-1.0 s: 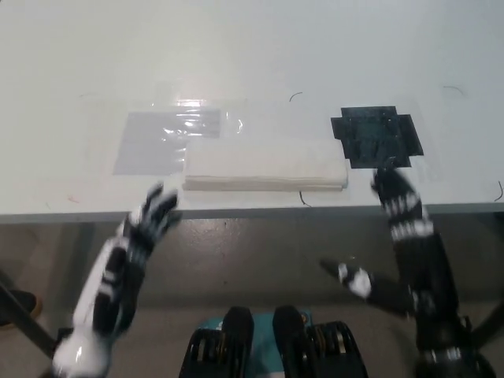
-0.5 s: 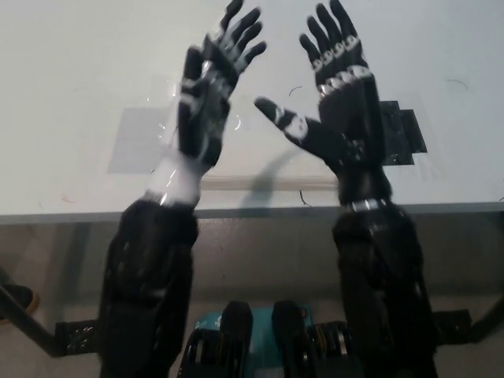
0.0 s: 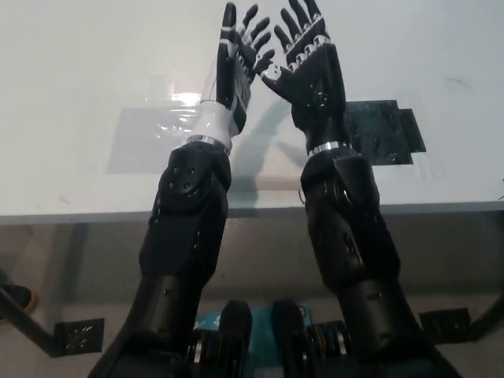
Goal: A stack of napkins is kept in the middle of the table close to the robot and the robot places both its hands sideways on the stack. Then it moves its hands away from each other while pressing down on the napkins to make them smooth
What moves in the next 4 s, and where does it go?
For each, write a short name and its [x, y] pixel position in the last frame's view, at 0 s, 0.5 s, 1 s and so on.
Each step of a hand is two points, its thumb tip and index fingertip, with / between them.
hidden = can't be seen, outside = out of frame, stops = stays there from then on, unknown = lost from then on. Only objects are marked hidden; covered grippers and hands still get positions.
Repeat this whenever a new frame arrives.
stack of white napkins: [265, 164] [265, 164] [266, 164] [266, 166] [250, 165] [221, 163] [199, 162] stops
left robot hand: [230, 4]/[256, 8] [227, 45]/[241, 58] [230, 68]/[241, 80] [235, 85]/[243, 92] [214, 88]/[223, 93] [144, 91]/[158, 94] [66, 107]/[86, 103] [69, 153]/[93, 129] [84, 254]/[112, 214]
right robot hand: [239, 46]/[304, 0] [243, 58]/[287, 39] [237, 99]/[276, 80] [250, 115]/[288, 93] [293, 114]/[332, 91] [329, 116]/[368, 93] [349, 120]/[389, 97] [370, 171]/[418, 131] [383, 264]/[439, 203]

